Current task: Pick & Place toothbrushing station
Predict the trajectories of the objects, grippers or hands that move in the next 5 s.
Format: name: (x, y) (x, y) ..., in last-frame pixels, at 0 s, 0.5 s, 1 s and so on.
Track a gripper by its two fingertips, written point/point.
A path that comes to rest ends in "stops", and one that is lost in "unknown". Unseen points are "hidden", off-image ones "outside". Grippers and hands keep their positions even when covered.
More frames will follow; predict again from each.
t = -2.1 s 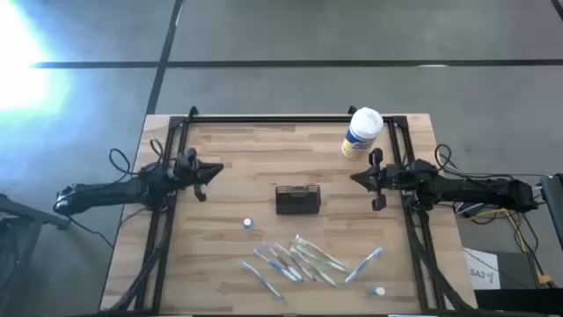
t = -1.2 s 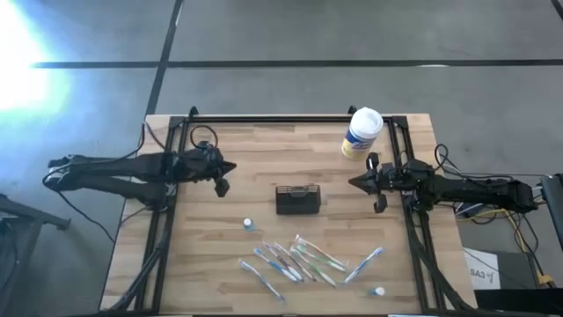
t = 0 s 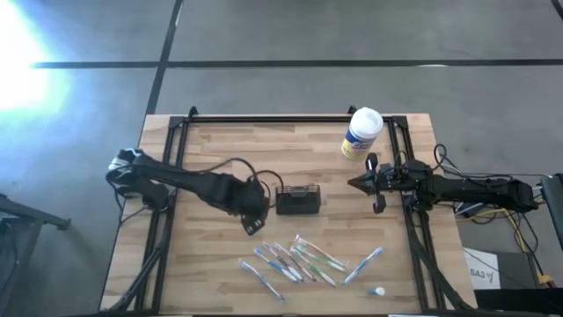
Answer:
teal toothpaste tube: hidden hidden hidden hidden hidden hidden hidden hidden (272, 199) (289, 186) hidden
robot's left gripper: (245, 201)/(254, 215) (244, 211)/(252, 226) (243, 215)/(251, 229) (244, 217)/(252, 231) (245, 215)/(253, 229) (246, 217)/(252, 226) (248, 220)/(250, 225) (254, 218)/(256, 223) (266, 189)/(268, 195) (283, 179)/(283, 186) (292, 185)/(291, 191)

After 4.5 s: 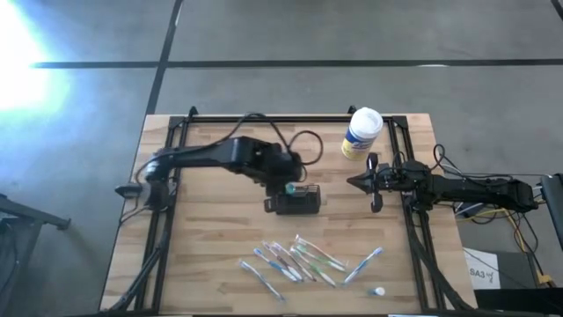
robot's left gripper: (283, 179)/(283, 186) (292, 185)/(291, 191) (292, 187)/(291, 193) (291, 191)/(291, 197) (292, 195)/(292, 200) (296, 196)/(295, 202) (296, 198)/(295, 203) (295, 197)/(294, 202) (294, 193)/(293, 198) (294, 196)/(293, 202) (295, 194)/(293, 203)

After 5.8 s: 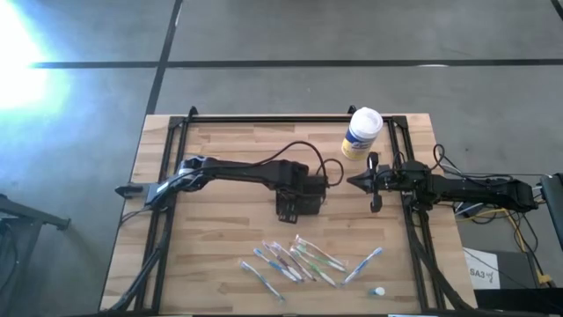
robot's left gripper: (299, 191)/(296, 202) (279, 180)/(276, 192) (251, 180)/(251, 184) (237, 185)/(237, 186) (234, 190)/(234, 190) stops
robot's right gripper: (347, 180)/(347, 180) (347, 180)/(347, 180) (347, 180)/(347, 180) (347, 179)/(347, 179) (348, 178)/(348, 178) (350, 172)/(350, 172) (362, 185)/(362, 185) (372, 220)/(372, 220) (374, 265)/(374, 256) (378, 295)/(375, 278) (380, 303)/(377, 285)

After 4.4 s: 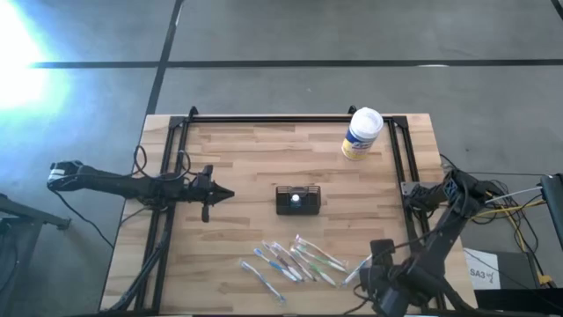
teal toothpaste tube: hidden hidden hidden hidden hidden hidden hidden (340, 246) (323, 208) hidden hidden
robot's right gripper: (377, 287)/(375, 272) (381, 302)/(378, 284) (379, 305)/(375, 289) (382, 302)/(378, 286) (380, 301)/(377, 286) (380, 297)/(378, 289) (378, 293)/(377, 288) (351, 256)/(351, 250) (329, 204)/(330, 198) (310, 197)/(309, 191) (300, 200)/(298, 195)

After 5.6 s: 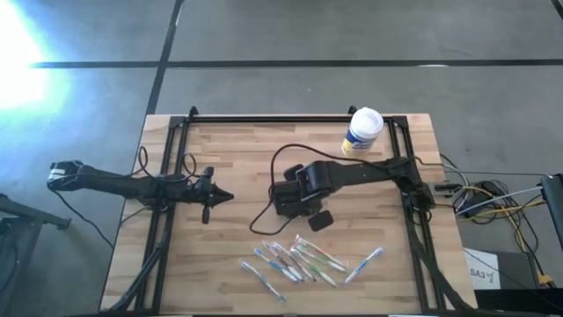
robot's right gripper: (305, 205)/(302, 200) (305, 203)/(302, 198) (305, 204)/(303, 199) (303, 206)/(301, 202) (303, 206)/(302, 201) (302, 207)/(301, 202) (302, 207)/(301, 202) (302, 209)/(300, 201) (302, 204)/(299, 197) (290, 195)/(289, 189) (300, 189)/(300, 189)

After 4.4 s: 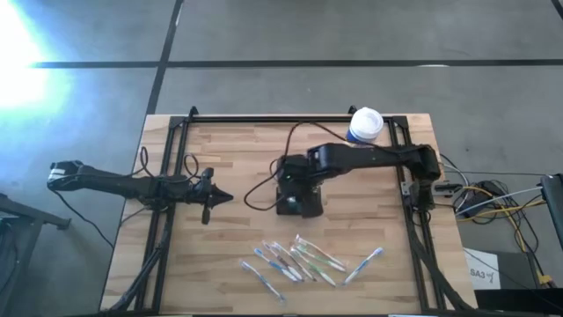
robot's right gripper: (293, 198)/(291, 192) (298, 187)/(298, 187) (302, 194)/(302, 194) (301, 197)/(301, 197) (301, 198)/(301, 198) (300, 195)/(300, 195) (301, 198)/(301, 198) (302, 203)/(302, 203) (303, 206)/(303, 206) (300, 202)/(300, 202) (294, 202)/(294, 202)

